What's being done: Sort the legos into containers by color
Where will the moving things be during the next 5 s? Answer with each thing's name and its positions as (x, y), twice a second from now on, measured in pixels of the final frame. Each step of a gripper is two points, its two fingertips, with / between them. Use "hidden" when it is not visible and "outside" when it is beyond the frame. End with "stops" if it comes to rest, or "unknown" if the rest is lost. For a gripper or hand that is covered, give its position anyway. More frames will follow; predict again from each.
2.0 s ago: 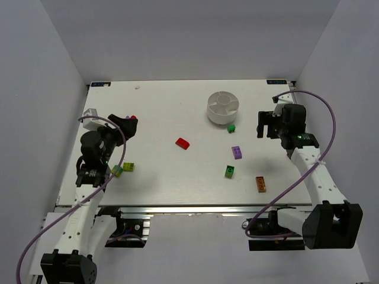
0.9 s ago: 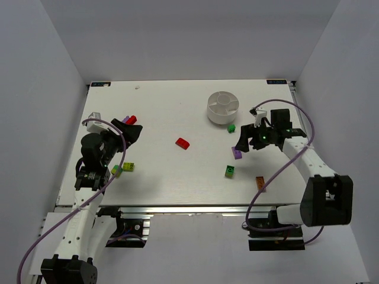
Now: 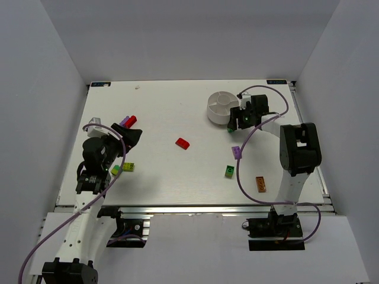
small green lego brick: (231, 128) (231, 128) (231, 128) (231, 122) (231, 111) stops
robot's left gripper: (129, 139)/(140, 130) (129, 139)/(140, 130) (128, 139)/(140, 130) (127, 138)/(138, 129) (127, 136)/(138, 127) (127, 137)/(137, 128) (145, 134)/(146, 132) (203, 146)/(221, 146) (219, 167)/(237, 172) (225, 169)/(239, 174) (229, 168)/(236, 170)
robot's right gripper: (228, 126)/(238, 124) (226, 126)/(235, 124) (228, 127)/(233, 126) (232, 116)/(236, 114) (231, 104)/(235, 102) (230, 103)/(236, 100) (234, 107)/(242, 101) (243, 121)/(245, 120) (253, 125)/(265, 124) (255, 128)/(267, 127) (256, 128)/(268, 128)

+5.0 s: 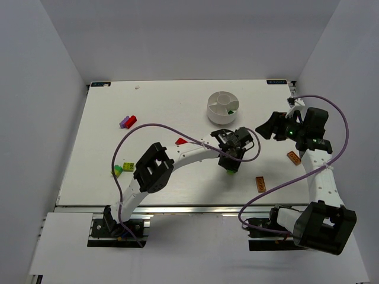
green lego brick: (231, 169) (227, 162) (220, 157) (219, 154) (219, 153) (215, 151) (206, 148) (197, 144) (193, 143) stops
small lime lego brick: (231, 172) (227, 165) (225, 156) (224, 153) (224, 151) (223, 145) (222, 127) (221, 110) (221, 104) (230, 111) (236, 116)
robot's left gripper: (228, 168)/(235, 171) (222, 162)/(229, 163) (217, 156)/(221, 159) (216, 154)/(220, 158) (216, 153)/(219, 157) (213, 151)/(216, 155) (205, 147)/(209, 151) (192, 142)/(197, 145) (190, 143)/(195, 144) (190, 142)/(195, 144) (192, 145)/(197, 146)
robot's right gripper: (256, 128)/(268, 128) (251, 132)/(260, 130) (227, 150)/(226, 140) (223, 152)/(220, 142) (222, 151)/(220, 146) (222, 152)/(220, 147) (222, 148)/(221, 143) (222, 107)/(226, 103) (216, 105)/(222, 103) (220, 106)/(226, 104) (236, 112)/(242, 109)

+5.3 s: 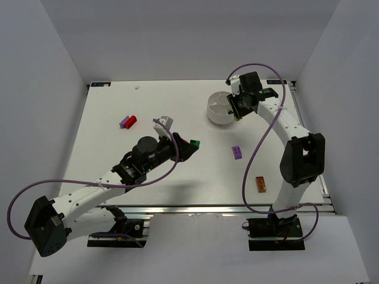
green lego brick: (195, 144) (195, 143) (195, 143) (195, 143) (195, 143) (195, 143) (197, 144) (199, 143) (201, 142) (202, 142) (205, 141)
small lime lego brick: (237, 117) (237, 118) (236, 118) (232, 119) (224, 119) (226, 112) (243, 92) (236, 92) (236, 89) (233, 93) (232, 97)
robot's left gripper: (192, 145)/(197, 146) (192, 143)/(197, 145) (192, 143)/(197, 145) (192, 143)/(197, 145) (192, 143)/(197, 145) (192, 144)/(197, 145) (195, 145)/(200, 146) (196, 144)/(201, 145) (198, 143)/(204, 144) stops
robot's right gripper: (236, 115)/(242, 112) (235, 115)/(241, 112) (234, 116)/(240, 112) (230, 116)/(236, 113) (223, 117)/(228, 115) (223, 111)/(228, 109) (243, 89)/(248, 86) (236, 93)/(240, 89) (236, 88)/(239, 85) (232, 93)/(236, 90) (231, 96)/(237, 92)

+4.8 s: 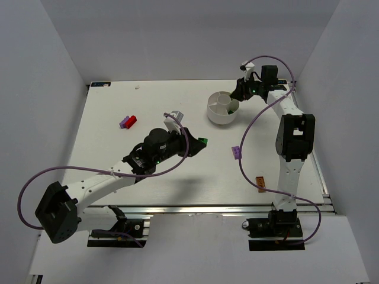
green lego brick: (203, 142) (210, 137) hidden hidden hidden hidden hidden hidden (229, 111) stops
robot's left gripper: (200, 143)/(205, 144) (207, 138)/(213, 139) (232, 113)/(238, 115) (222, 108)/(229, 110) (227, 105)/(233, 107) (228, 104)/(234, 106) (226, 103)/(236, 107) (226, 106)/(226, 106) (145, 127)/(157, 118) (127, 173)/(136, 159) (128, 176)/(137, 162)
robot's right gripper: (231, 96)/(236, 93) (232, 97)/(239, 92) (262, 88)/(262, 88) (262, 104)/(263, 104) (261, 108)/(261, 108) (261, 111)/(261, 111) (260, 111)/(261, 111) (254, 119)/(260, 114) (238, 132)/(242, 127) (220, 142)/(223, 137) (221, 142)/(224, 136)

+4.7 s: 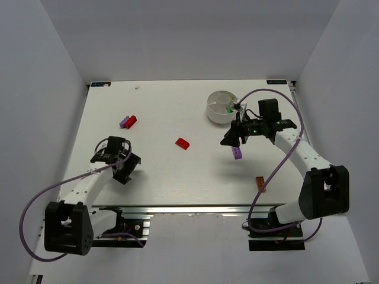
lime lego brick: hidden (129, 167) (141, 158) (159, 145) (179, 139) (194, 138) (195, 139) (197, 138) (204, 127) (224, 103) (237, 93)
robot's left gripper: (130, 177)/(138, 164) (125, 172)/(134, 159) (125, 170)/(130, 163) (147, 145)/(151, 140) (186, 137)/(188, 137) (194, 137)/(196, 138) (196, 138)/(197, 139) (196, 137)/(198, 138) (192, 134)/(197, 137) (168, 128)/(179, 128) (154, 134)/(166, 130)
robot's right gripper: (220, 142)/(224, 136) (221, 142)/(225, 136) (221, 142)/(225, 136) (217, 142)/(222, 136) (203, 148)/(203, 144) (199, 139)/(197, 136) (195, 133)/(194, 131) (195, 132)/(194, 131) (202, 127)/(201, 126) (227, 89)/(230, 88) (237, 89)/(242, 88)

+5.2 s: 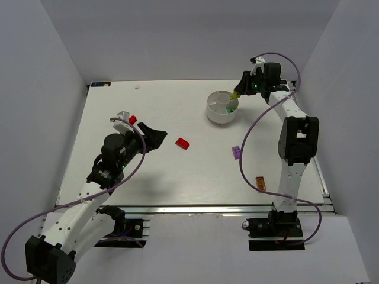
lime lego brick: (236, 94) (231, 91) (229, 94) stops
robot's left gripper: (153, 136)/(166, 132) (152, 139)/(165, 135) (151, 140)/(165, 135) (138, 147)/(142, 143) (120, 174)/(132, 159) (113, 179)/(124, 165) (114, 178)/(121, 172) (109, 178)/(121, 171) (108, 171)/(118, 166) (112, 169)/(120, 166) (117, 168)/(124, 164)
robot's right gripper: (235, 89)/(240, 88) (231, 85)/(236, 85) (228, 89)/(232, 89) (228, 91)/(237, 90) (216, 114)/(220, 106) (214, 128)/(217, 121) (214, 129)/(217, 122) (214, 128)/(218, 121) stops

